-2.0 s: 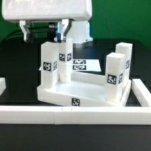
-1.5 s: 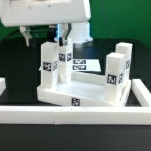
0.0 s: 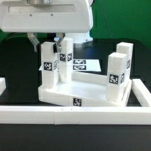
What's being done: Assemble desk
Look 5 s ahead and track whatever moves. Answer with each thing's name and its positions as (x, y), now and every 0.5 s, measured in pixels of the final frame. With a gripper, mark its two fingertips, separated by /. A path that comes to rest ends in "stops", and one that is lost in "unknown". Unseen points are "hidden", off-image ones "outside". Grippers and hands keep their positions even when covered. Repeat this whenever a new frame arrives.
white desk leg: (50, 65) (52, 66) (55, 67) (61, 69) (61, 69) (61, 69) (61, 69) (61, 69) (63, 69) (66, 70) (75, 70)
white desk top with attached legs: (88, 81) (89, 80) (91, 80) (92, 77) (91, 77) (91, 77) (91, 77) (91, 77) (91, 77) (90, 76) (86, 75)
gripper: (41, 52)/(53, 52) (41, 52)/(53, 52) (47, 52)/(53, 54) (55, 53)/(55, 56) (54, 52)/(61, 58) (52, 54)/(72, 57) (48, 56)/(75, 56) (49, 57)/(73, 55) (54, 56)/(67, 56) (58, 56)/(69, 57) (70, 56)/(78, 58)

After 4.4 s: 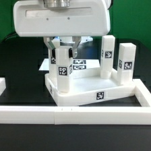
white desk leg: (64, 69) (74, 70) (79, 70) (81, 70) (81, 71) (81, 71) (79, 71) (78, 71) (86, 72) (94, 72) (96, 73)
white desk top with attached legs: (91, 76) (86, 75) (84, 75) (84, 75) (84, 75) (84, 75) (84, 75) (84, 75) (88, 76) (93, 76) (96, 76)
gripper: (57, 56)/(69, 56) (68, 56)/(77, 58) (71, 56)/(78, 59) (63, 56)/(88, 59) (67, 58)/(97, 58) (66, 59)/(95, 58) (73, 59)/(85, 58) (71, 59)/(84, 59) (74, 59)/(86, 60) (89, 59)/(96, 62) (90, 59)/(99, 63)

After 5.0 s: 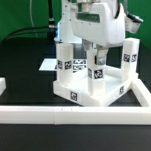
white desk leg: (96, 73) (96, 73) (96, 73) (96, 73) (95, 73) (95, 73) (103, 74) (105, 75) (106, 75) stops
white desk top with attached legs: (96, 76) (96, 76) (96, 76) (96, 76) (96, 76) (95, 76) (93, 77) (97, 78) stops
gripper: (90, 59)/(99, 63) (85, 56)/(109, 60) (83, 58)/(113, 58) (81, 59)/(111, 58) (89, 59)/(102, 59) (89, 60)/(102, 60) (96, 60)/(106, 61) (101, 60)/(105, 62) (96, 59)/(111, 64) (94, 60)/(122, 62) (93, 61)/(124, 62)

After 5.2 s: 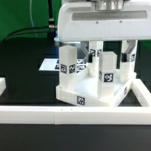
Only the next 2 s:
white desk leg: (107, 76) (107, 76) (106, 76) (104, 75) (101, 74)
gripper: (92, 62)/(123, 61) (100, 62)/(114, 62) (100, 61)/(114, 62) (100, 61)/(112, 63) (95, 59)/(104, 62)

